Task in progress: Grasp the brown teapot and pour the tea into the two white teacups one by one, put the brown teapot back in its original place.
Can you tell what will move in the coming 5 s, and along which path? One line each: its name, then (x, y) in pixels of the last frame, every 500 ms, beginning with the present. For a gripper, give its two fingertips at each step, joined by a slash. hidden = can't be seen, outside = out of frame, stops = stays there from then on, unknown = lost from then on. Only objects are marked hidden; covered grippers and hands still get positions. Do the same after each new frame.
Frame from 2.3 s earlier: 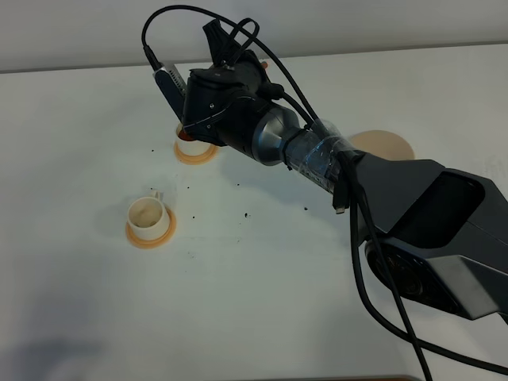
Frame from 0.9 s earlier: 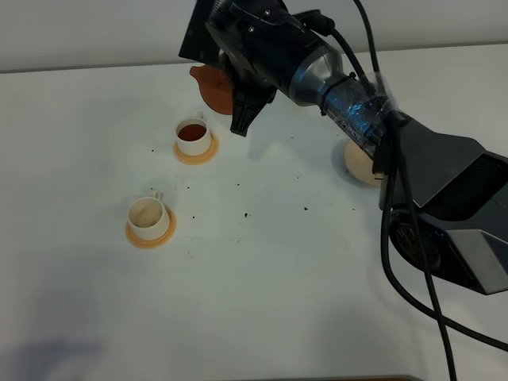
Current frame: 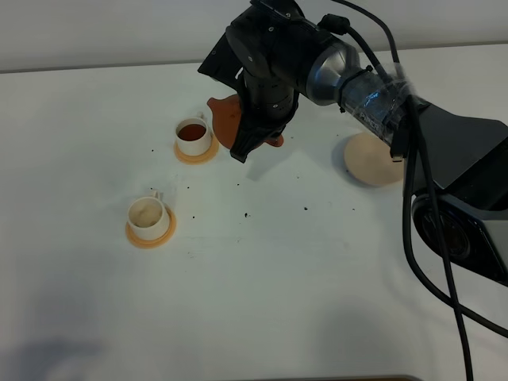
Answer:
brown clay teapot: (241, 122) (253, 122) (234, 160) hidden hidden hidden (201, 200) (199, 198) (190, 186) stops
black robot gripper: (264, 139)/(272, 133) (277, 141)/(285, 135) (264, 177)/(271, 169) (240, 203)/(245, 194) (224, 205)/(227, 195) (226, 195)/(230, 187) (227, 186)/(231, 189) (225, 182)/(232, 190) (215, 171)/(222, 181) stops

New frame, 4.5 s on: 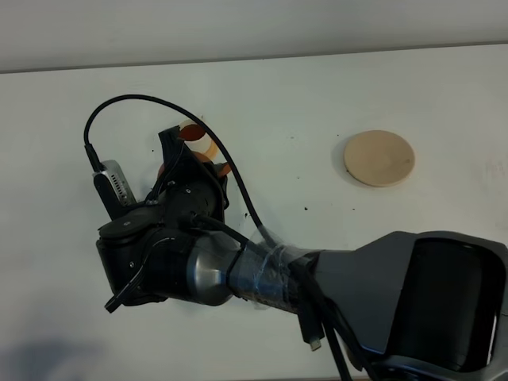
brown clay teapot: (189, 183) (190, 183) (183, 180) (181, 175) (178, 169) (176, 164) (176, 162) (174, 159) (171, 157) stops
black robot gripper: (213, 167)/(221, 178) (212, 168)/(221, 178) (204, 164)/(214, 173) (202, 156)/(211, 166) (199, 149)/(208, 158) (198, 143)/(209, 152) (197, 139)/(209, 149) (195, 136)/(207, 146) (192, 134)/(204, 143) (190, 132)/(202, 141) (189, 131)/(201, 139)

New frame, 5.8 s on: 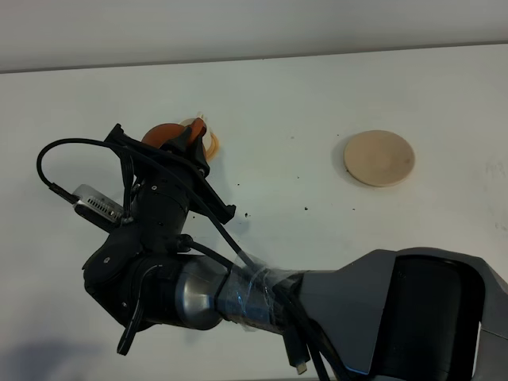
brown clay teapot: (168, 153) (175, 160) (185, 166) (206, 173) (197, 210) (223, 166) (290, 116) (367, 135) (381, 136) (383, 139) (380, 142)
black robot gripper: (189, 129)/(201, 137) (198, 140)/(208, 149) (210, 154)/(218, 160) (235, 178)/(240, 169) (230, 225)/(238, 217) (255, 187)/(263, 179) (313, 141)/(323, 134) (387, 159)/(396, 153) (401, 162)/(411, 156) (403, 167)/(413, 161) (399, 169)/(409, 163)

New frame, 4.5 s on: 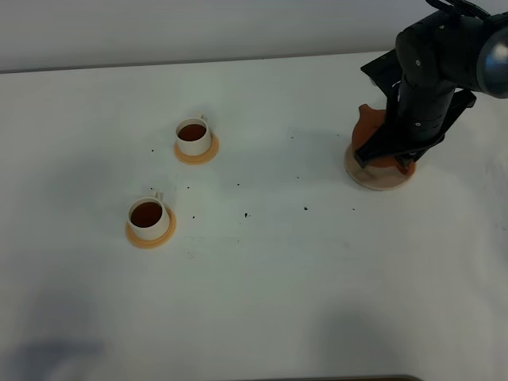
brown clay teapot: (383, 139) (380, 142) (380, 146) (382, 151) stops
black robot gripper: (403, 167)/(413, 160) (399, 169)/(409, 163) (399, 173)/(408, 167) (399, 175)/(412, 168) (398, 170)/(417, 162) (432, 183)/(473, 164) outside outside outside outside outside

